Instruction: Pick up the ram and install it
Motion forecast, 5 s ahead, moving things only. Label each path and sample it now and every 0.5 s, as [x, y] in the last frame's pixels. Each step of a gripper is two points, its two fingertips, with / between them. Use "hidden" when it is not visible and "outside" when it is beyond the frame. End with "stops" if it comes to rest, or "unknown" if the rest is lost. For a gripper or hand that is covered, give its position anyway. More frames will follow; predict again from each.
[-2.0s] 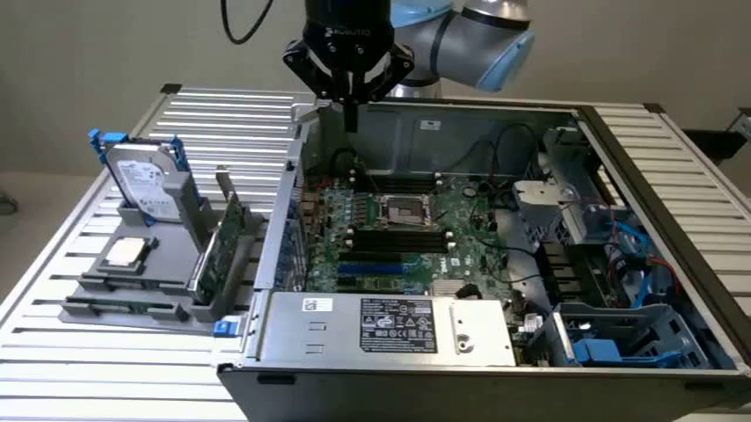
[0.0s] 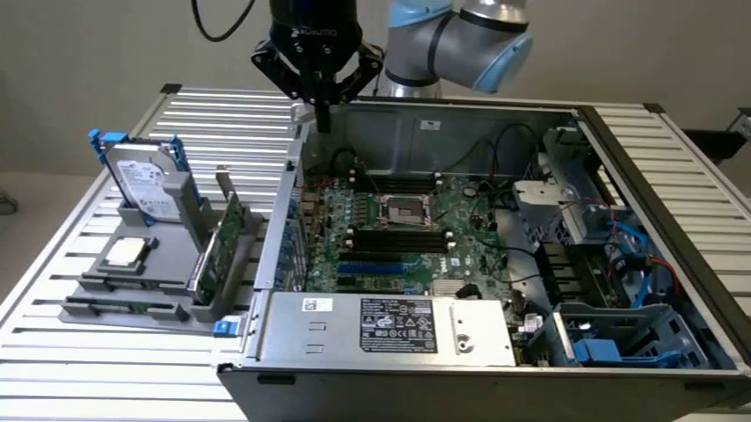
gripper: [320, 129]/[320, 129] [299, 131]/[299, 131] [283, 135]/[282, 135] [269, 139]/[269, 139] [254, 141]/[253, 141] [237, 144]/[236, 144] [220, 147]/[219, 147] [203, 150]/[202, 150] [186, 154]/[185, 154] [169, 158]/[169, 158] [155, 164]/[155, 164]

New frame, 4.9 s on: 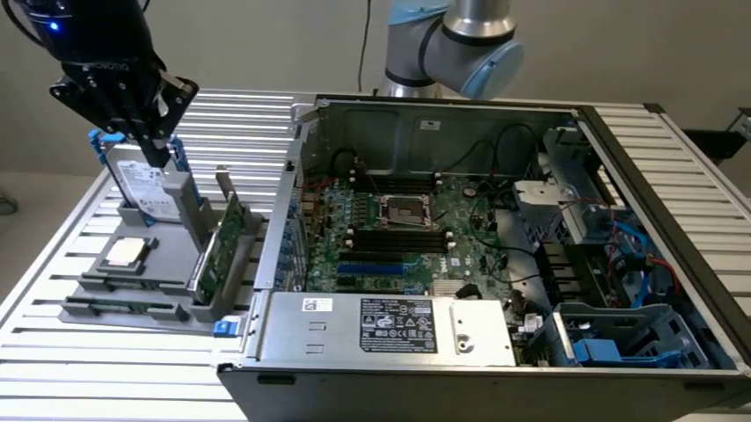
gripper: [158, 163]/[157, 163] [145, 169]/[144, 169] [131, 175]/[131, 175] [118, 182]/[117, 182] [104, 188]/[103, 188] [90, 196]/[89, 196] stops

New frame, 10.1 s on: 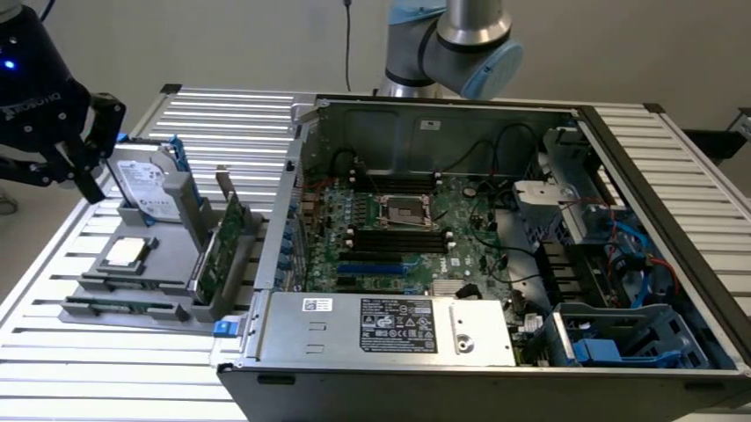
gripper: [89, 199]/[88, 199] [89, 199]/[88, 200] [89, 199]/[88, 200] [89, 199]/[88, 200] [89, 199]/[88, 200] [89, 200]/[89, 200] [89, 200]/[89, 200] [92, 197]/[86, 204] [95, 200]/[82, 215] [96, 210]/[83, 225] [96, 220]/[83, 235]

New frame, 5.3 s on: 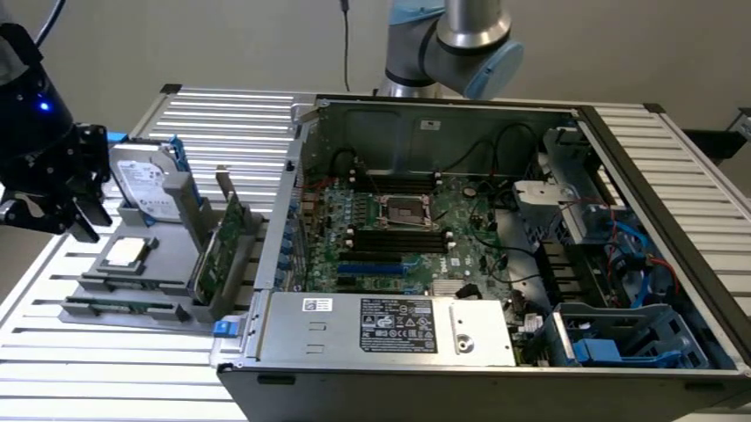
gripper: [96, 226]/[84, 241] [97, 235]/[86, 250] [99, 240]/[88, 256] [98, 244]/[87, 260] [92, 249]/[81, 264] [87, 254]/[77, 269] [90, 258]/[80, 274] [99, 263]/[90, 278] [109, 268]/[99, 283] [112, 274]/[103, 289] [114, 281]/[105, 296]

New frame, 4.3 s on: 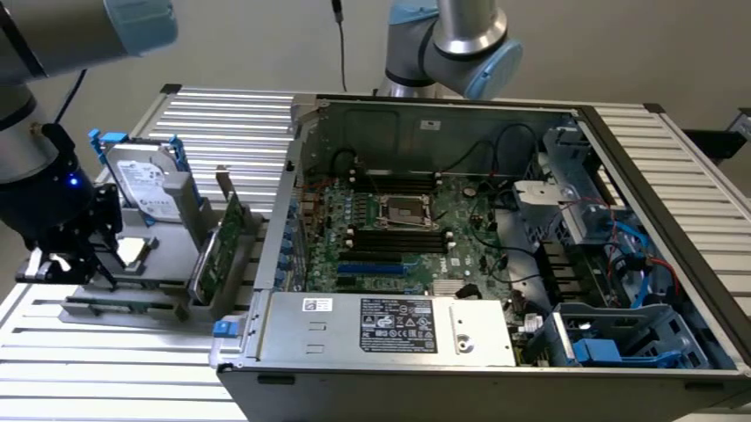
gripper: [111, 271]/[102, 287] [113, 278]/[104, 293] [115, 285]/[107, 300] [117, 291]/[109, 307] [122, 297]/[114, 312] [127, 300]/[119, 316] stops

